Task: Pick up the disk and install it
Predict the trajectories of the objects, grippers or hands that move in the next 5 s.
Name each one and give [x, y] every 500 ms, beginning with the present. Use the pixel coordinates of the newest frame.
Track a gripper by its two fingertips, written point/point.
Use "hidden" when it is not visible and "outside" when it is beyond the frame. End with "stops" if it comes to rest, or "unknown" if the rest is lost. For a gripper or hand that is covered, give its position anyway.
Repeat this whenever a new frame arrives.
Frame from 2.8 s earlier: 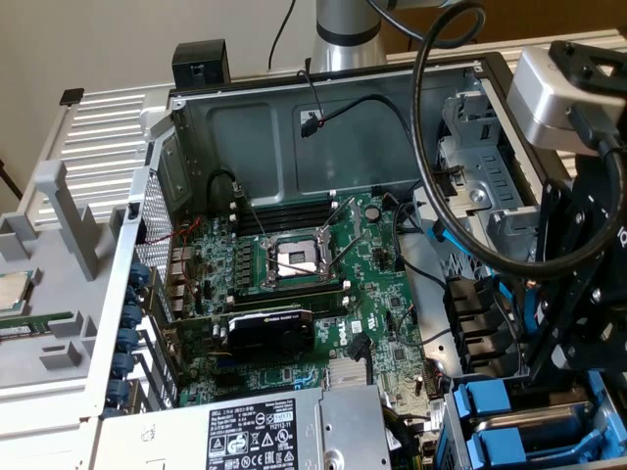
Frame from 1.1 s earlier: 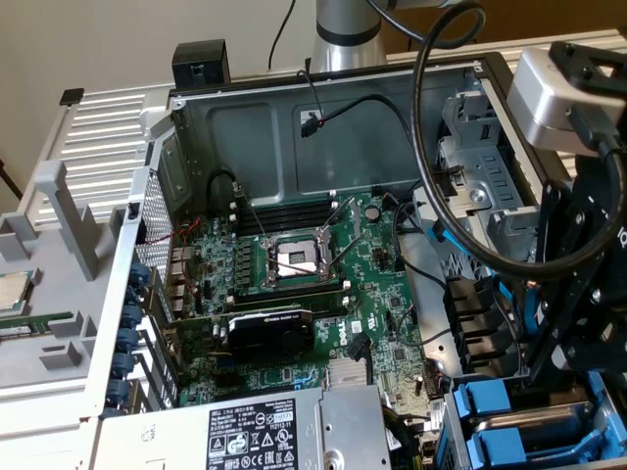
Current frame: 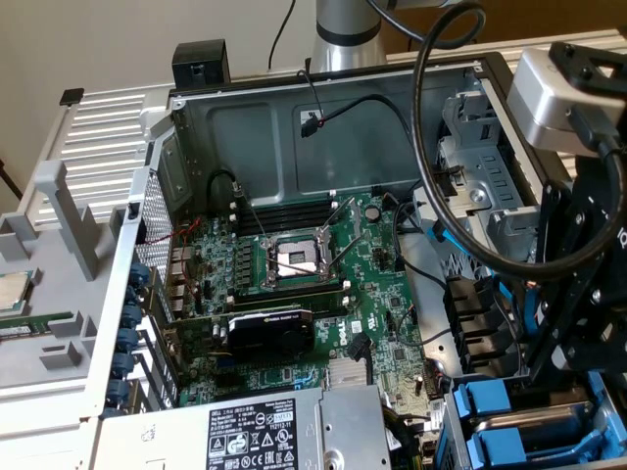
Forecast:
black robot gripper: [534, 373]/[544, 386] [534, 374]/[544, 386] [534, 374]/[543, 387] [533, 375]/[542, 388] [532, 376]/[541, 388] [531, 375]/[541, 389] [530, 373]/[542, 391] [529, 371]/[542, 392] [530, 367]/[544, 390] [531, 362]/[546, 386] [532, 357]/[547, 382]

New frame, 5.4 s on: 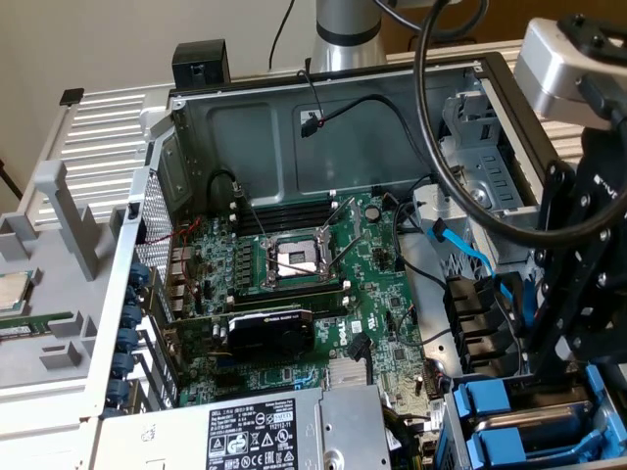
black robot gripper: [533, 353]/[549, 379] [535, 349]/[551, 374] [537, 344]/[554, 369] [539, 339]/[556, 365] [541, 335]/[558, 360] [543, 330]/[561, 355] [546, 322]/[564, 348] [553, 306]/[572, 333] [560, 290]/[580, 316] [562, 286]/[582, 312] [562, 285]/[583, 311]

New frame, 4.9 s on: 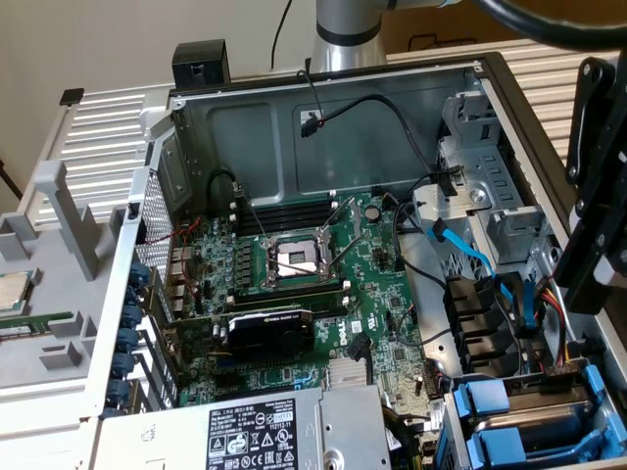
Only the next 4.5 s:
black robot gripper: [562, 285]/[583, 311] [561, 284]/[581, 310] [559, 282]/[579, 309] [557, 281]/[577, 308] [556, 281]/[576, 308] [558, 284]/[575, 305] [561, 290]/[572, 301] [560, 292]/[571, 304] [558, 295]/[570, 306] [556, 298]/[568, 309]

